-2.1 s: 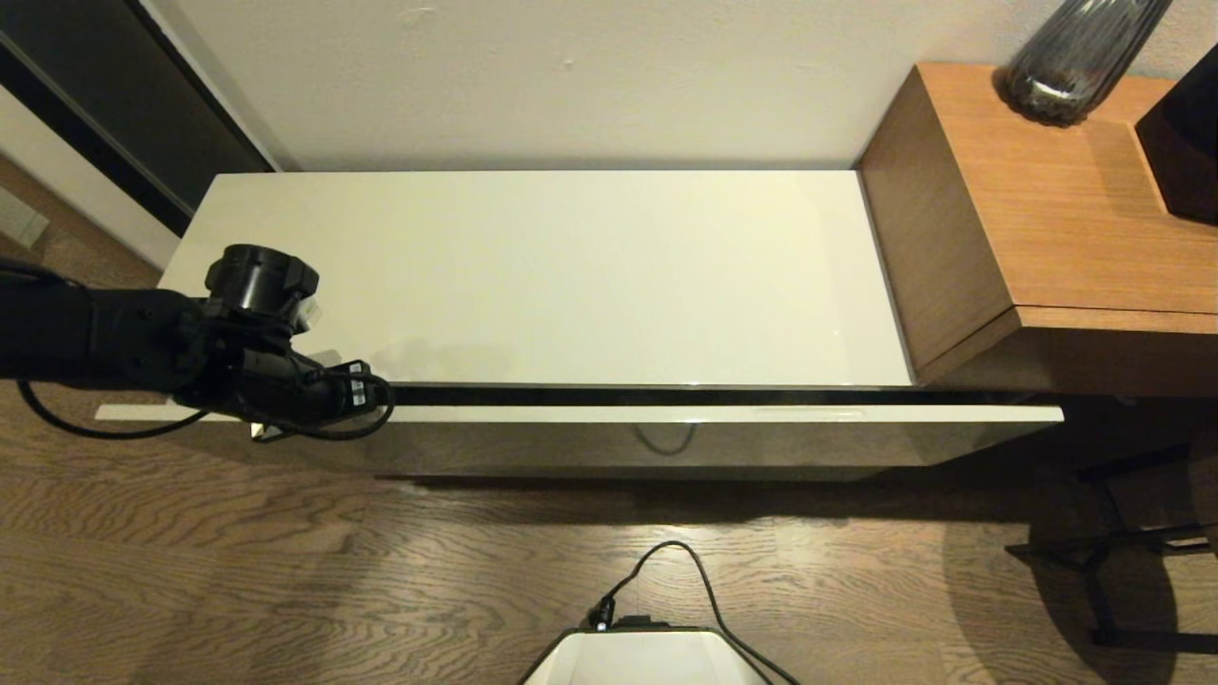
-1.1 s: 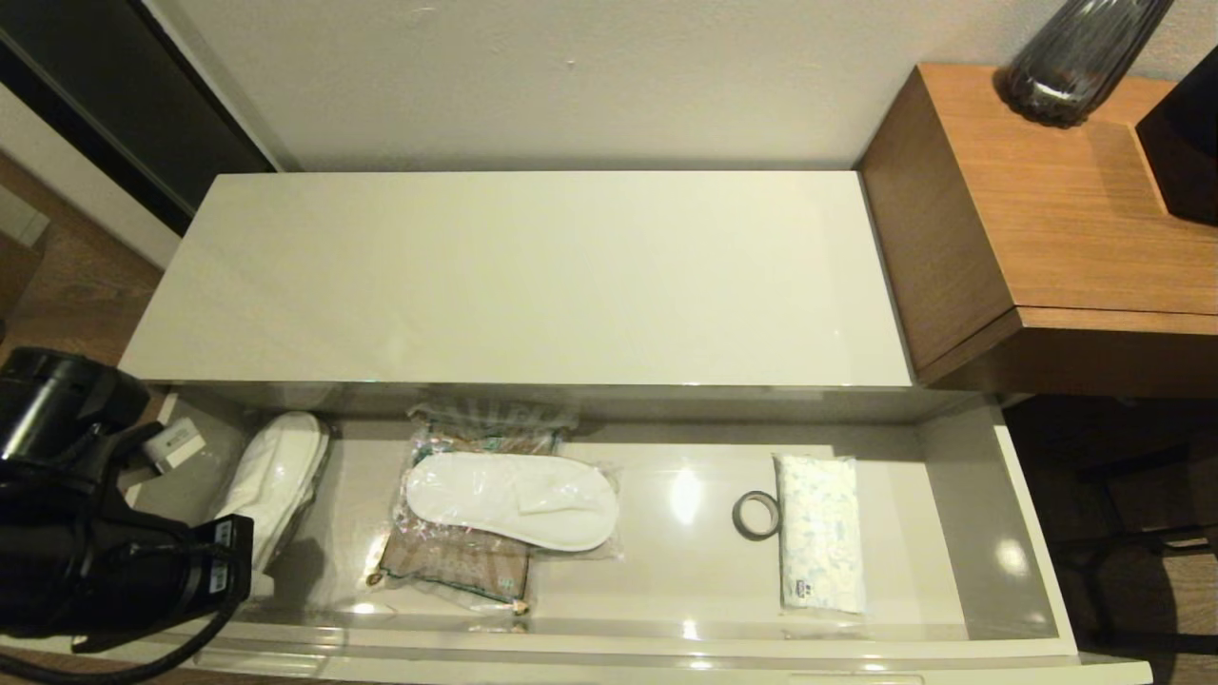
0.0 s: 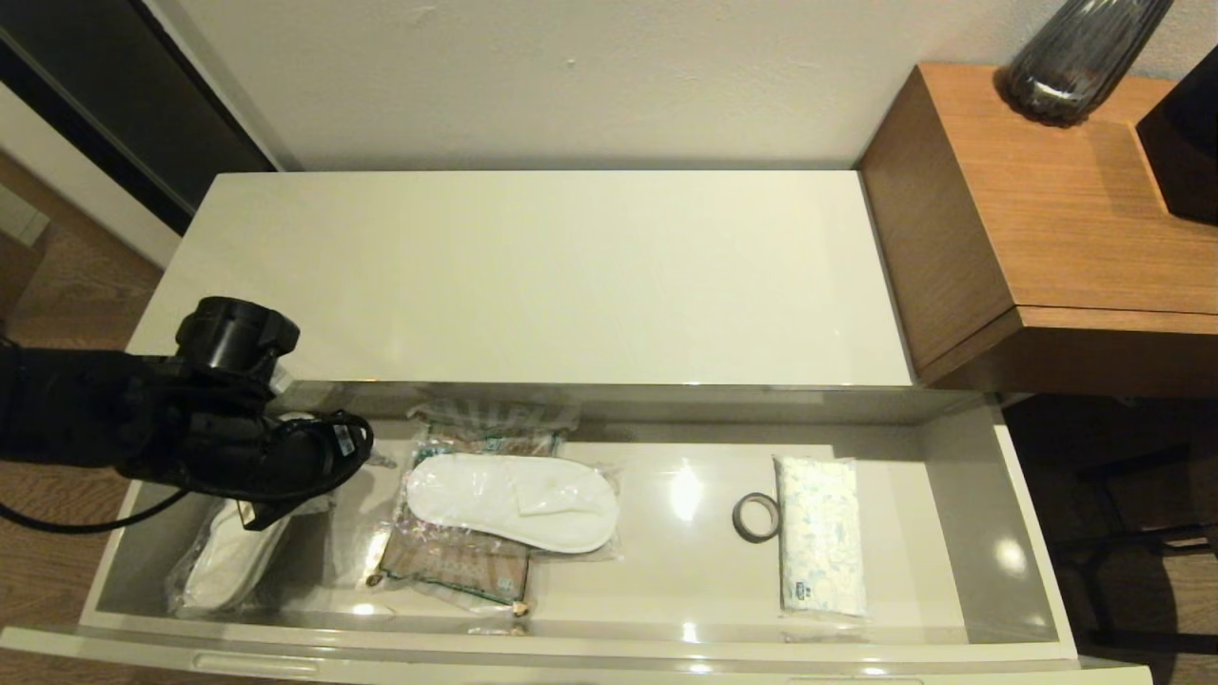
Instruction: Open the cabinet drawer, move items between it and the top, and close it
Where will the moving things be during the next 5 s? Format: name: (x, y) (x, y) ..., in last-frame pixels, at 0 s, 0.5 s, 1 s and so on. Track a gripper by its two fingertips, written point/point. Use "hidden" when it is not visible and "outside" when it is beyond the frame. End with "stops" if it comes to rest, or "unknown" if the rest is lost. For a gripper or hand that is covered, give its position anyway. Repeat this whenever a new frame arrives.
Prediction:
white slippers in plastic wrap: (510, 502) (510, 502) (514, 499) (518, 499) (515, 508) (500, 507) (467, 497) (434, 484) (389, 438) (355, 333) (348, 251)
robot's left gripper: (330, 504)/(390, 465) (379, 496)/(438, 450) (410, 477)/(469, 438) (426, 474)/(479, 449) (443, 459)/(446, 458) (428, 439)/(430, 437) (410, 431)/(413, 429) (395, 443)/(398, 442) (364, 366)/(367, 364) (333, 220)/(337, 217) (307, 126)/(311, 123)

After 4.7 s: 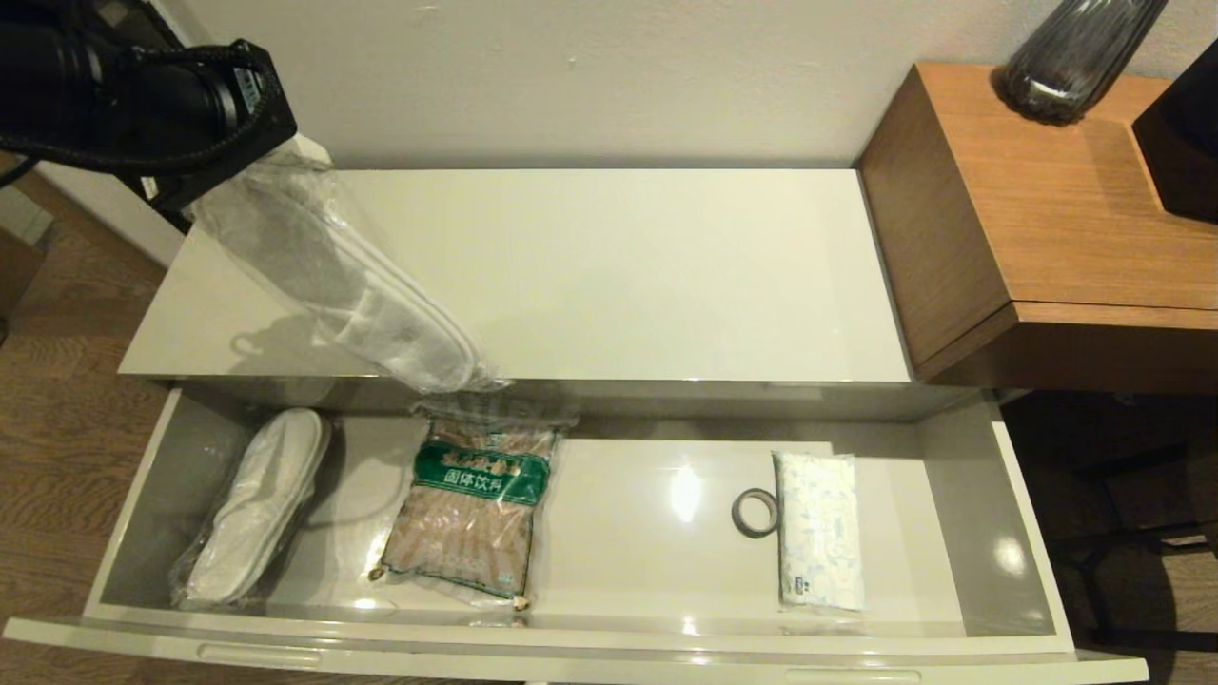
white slippers in plastic wrap: (339, 270) (357, 235) (358, 299) (351, 311) stops
robot's left gripper: (315, 155)/(319, 153) (314, 119)/(318, 118) (356, 219)/(393, 214) (377, 253)/(443, 250) (346, 216)/(411, 210) (336, 217)/(340, 216) (122, 331)/(128, 329) (25, 368)/(31, 366) outside outside outside

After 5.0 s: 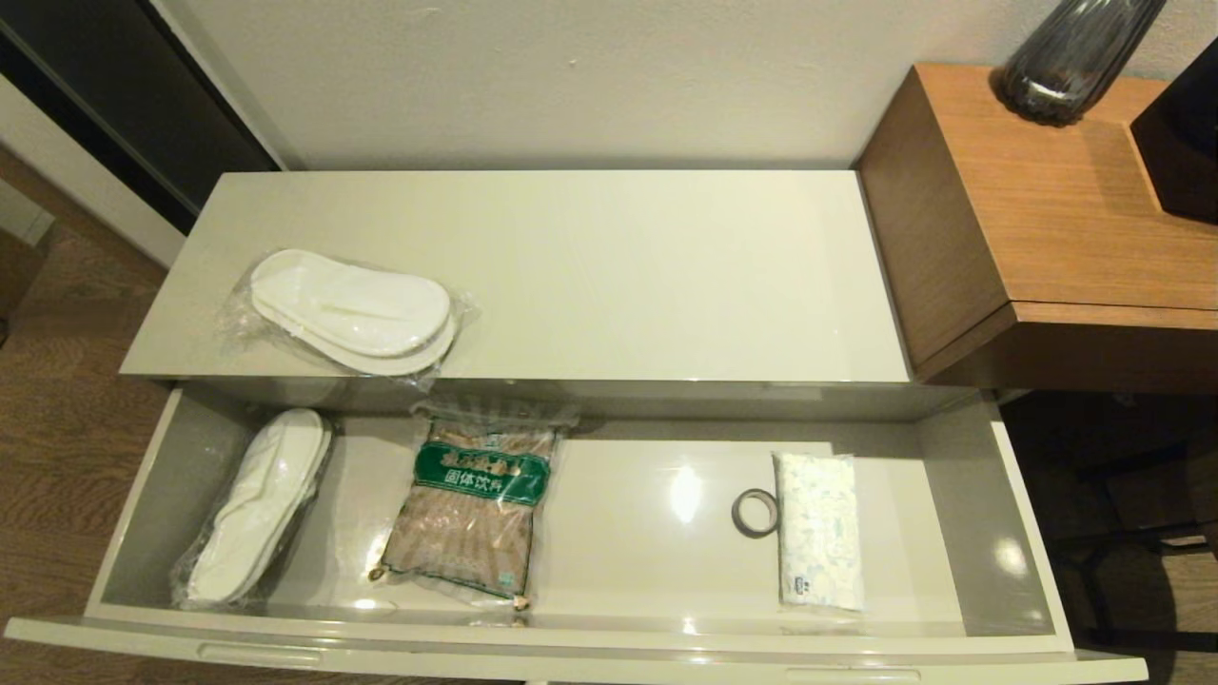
robot's right gripper: outside outside outside outside outside outside outside (1208, 585)/(1211, 585) (1044, 589)/(1046, 589) (989, 632)/(992, 632) (941, 678)/(944, 678)

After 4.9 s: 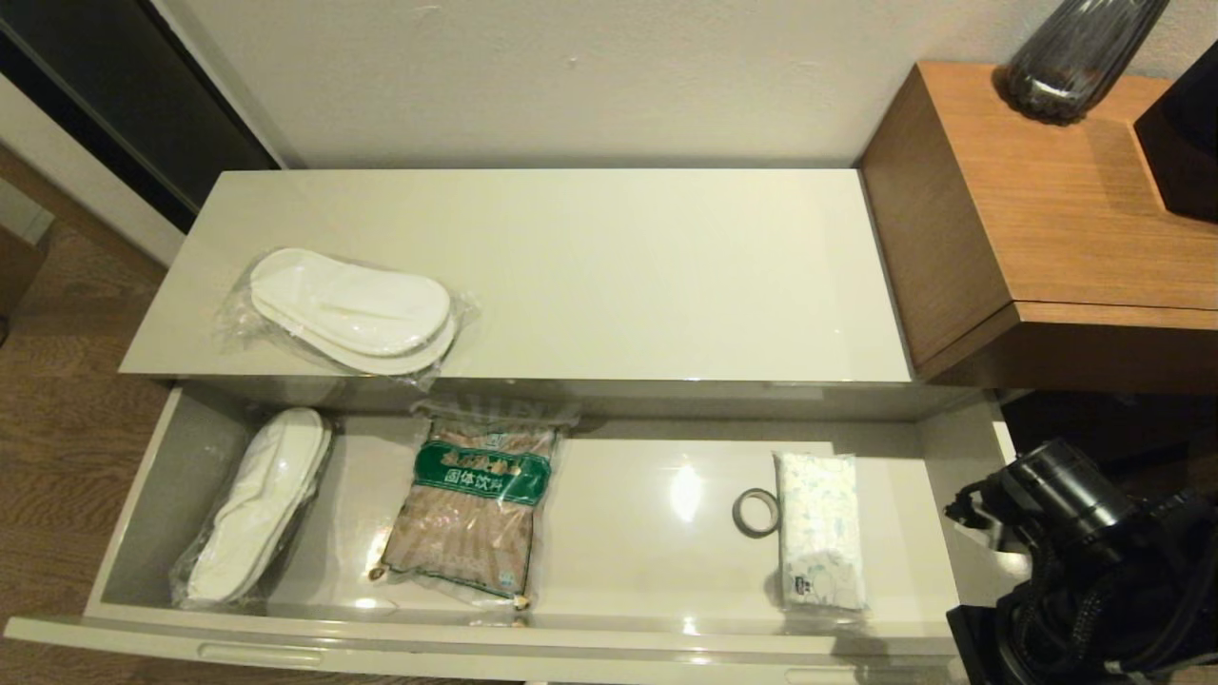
white cabinet drawer: (579, 529) (579, 529) (579, 524) (579, 484) (580, 444) (582, 429) (582, 428) (582, 428) (582, 425) (584, 412) (584, 409)
robot's right gripper: (947, 672)/(950, 672) outside outside (812, 602)/(815, 603) (792, 521)/(794, 522) (787, 420)/(789, 421) (793, 394)/(795, 395) (819, 437)/(821, 438) (805, 441)/(807, 443) (804, 395)/(805, 396) (829, 370)/(831, 371)

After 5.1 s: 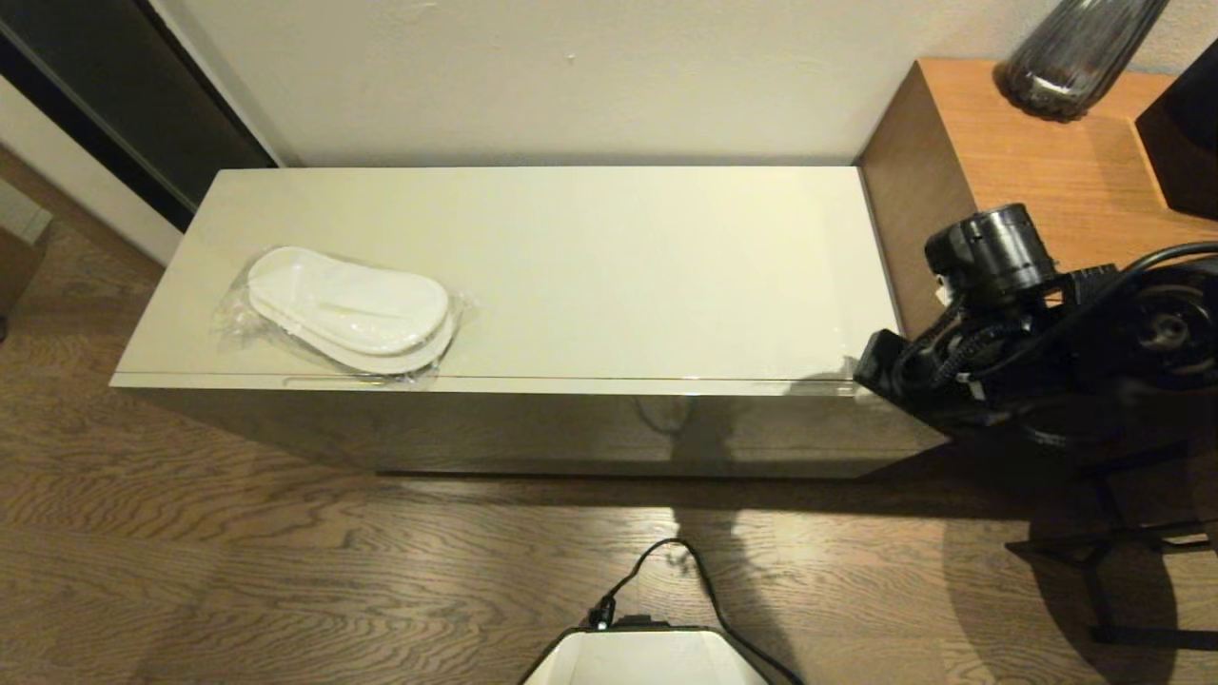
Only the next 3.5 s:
robot's right gripper: (854, 381)/(856, 382) (1088, 453)/(1092, 454) outside outside outside outside outside outside

